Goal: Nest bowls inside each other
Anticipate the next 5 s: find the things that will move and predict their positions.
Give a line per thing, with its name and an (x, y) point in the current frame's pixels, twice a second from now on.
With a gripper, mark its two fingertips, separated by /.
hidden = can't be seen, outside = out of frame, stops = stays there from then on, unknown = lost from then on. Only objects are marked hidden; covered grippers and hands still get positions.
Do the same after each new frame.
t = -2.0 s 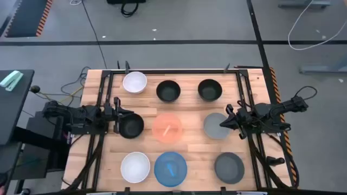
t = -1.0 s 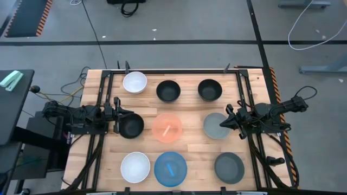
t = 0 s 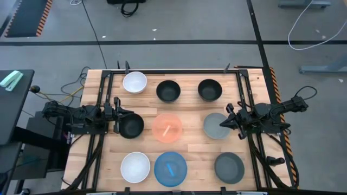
robot's left gripper: (134, 112)/(134, 113) (133, 111)/(133, 111) (131, 106)/(131, 106) (126, 98)/(126, 98) (123, 95)/(123, 96) (128, 96)/(129, 98) (125, 92)/(126, 94) (134, 95)/(135, 98) (144, 95)/(145, 98) stops
robot's right gripper: (220, 125)/(220, 124) (219, 116)/(219, 116) (220, 114)/(219, 114) (224, 102)/(224, 102) (225, 92)/(225, 91) (219, 88)/(219, 87) (215, 88)/(215, 88) (218, 89)/(219, 88) (224, 96)/(226, 94) (220, 93)/(222, 92) (218, 87)/(220, 87)

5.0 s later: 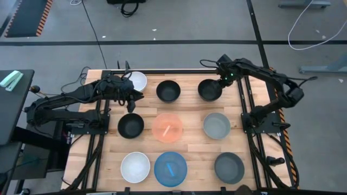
black bowl: (210, 90) (210, 90) (210, 90) (208, 89) (206, 89) (214, 102) (218, 119) (217, 125) (216, 124) (216, 122) (214, 122)
robot's right gripper: (218, 87)/(220, 87) (219, 87)/(221, 86) (217, 88)/(219, 88) (216, 86)/(216, 86) (214, 85)/(214, 85) (223, 96)/(223, 96) (226, 114)/(226, 114) (225, 117)/(226, 117) (224, 117)/(224, 117) (224, 117)/(225, 116) (221, 116)/(223, 115)

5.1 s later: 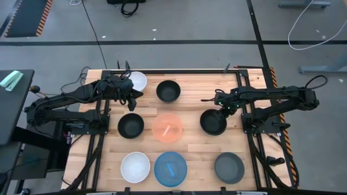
black bowl: (213, 122) (214, 122) (214, 122) (212, 123) (210, 125) (213, 123) (220, 136) (229, 159) (231, 167) (224, 162) (215, 154)
light gray bowl: (213, 122) (214, 122) (214, 122) (212, 123) (210, 125) (213, 124) (219, 137) (228, 160) (230, 167) (224, 163) (214, 155)
dark gray bowl: (229, 168) (229, 168) (229, 168) (229, 168) (229, 168) (229, 168) (229, 168) (229, 168) (229, 168) (223, 163) (214, 155)
robot's right gripper: (223, 116)/(225, 115) (225, 117)/(227, 115) (222, 119)/(224, 117) (219, 121)/(221, 119) (218, 120)/(218, 119) (220, 115)/(221, 114) (231, 129)/(231, 129) (240, 154)/(240, 153) (240, 161)/(241, 161) (235, 159)/(236, 159) (222, 148)/(222, 147)

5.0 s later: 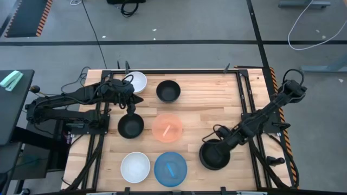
black bowl: (215, 154) (214, 147) (209, 149) stops
light gray bowl: (214, 155) (213, 148) (209, 150) stops
dark gray bowl: (214, 155) (213, 148) (209, 150) stops
robot's left gripper: (144, 99)/(144, 99) (140, 103)/(140, 103) (137, 97)/(138, 98) (137, 95)/(137, 95) (137, 86)/(138, 88) (139, 90)/(139, 91) (140, 88)/(141, 90) (140, 90)/(141, 91) (140, 91)/(141, 92) (139, 90)/(140, 90) (143, 86)/(143, 87)
robot's right gripper: (222, 148)/(222, 147) (218, 143)/(221, 142) (215, 144)/(218, 142) (217, 143)/(220, 141) (216, 139)/(219, 137) (213, 137)/(217, 134) (213, 137)/(217, 134) (213, 137)/(217, 134) (213, 137)/(217, 134) (213, 136)/(216, 133) (213, 133)/(216, 131)

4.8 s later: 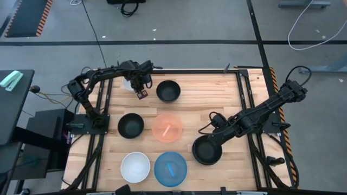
white bowl: (134, 81) (142, 75) (154, 82) (164, 85) (168, 86) (169, 88) (169, 90) stops
robot's left gripper: (140, 90)/(140, 90) (149, 84)/(149, 84) (158, 93)/(158, 93) (165, 94)/(165, 95) (170, 96)/(170, 97) (171, 96)/(171, 96) (171, 99)/(171, 99) (172, 100)/(172, 100) (171, 98)/(171, 101) (166, 97)/(166, 100) (164, 111)/(164, 113)
robot's right gripper: (213, 134)/(216, 132) (214, 131)/(217, 128) (213, 126)/(216, 124) (215, 123)/(218, 121) (215, 123)/(218, 121) (215, 123)/(217, 121) (214, 122)/(217, 121) (214, 122)/(217, 121) (214, 122)/(217, 121) (215, 122)/(217, 120) (216, 126)/(218, 124)

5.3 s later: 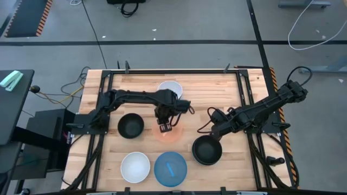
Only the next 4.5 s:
robot's left gripper: (160, 120)/(160, 122) (158, 112)/(159, 114) (146, 100)/(148, 102) (136, 109)/(137, 110) (130, 113)/(130, 114) (129, 113)/(130, 114) (129, 113)/(130, 114) (127, 117)/(127, 118) (131, 117)/(132, 118) (131, 117)/(132, 119)
robot's right gripper: (216, 126)/(218, 124) (216, 126)/(218, 124) (216, 127)/(217, 125) (213, 127)/(215, 124) (211, 128)/(213, 125) (209, 128)/(211, 126) stops

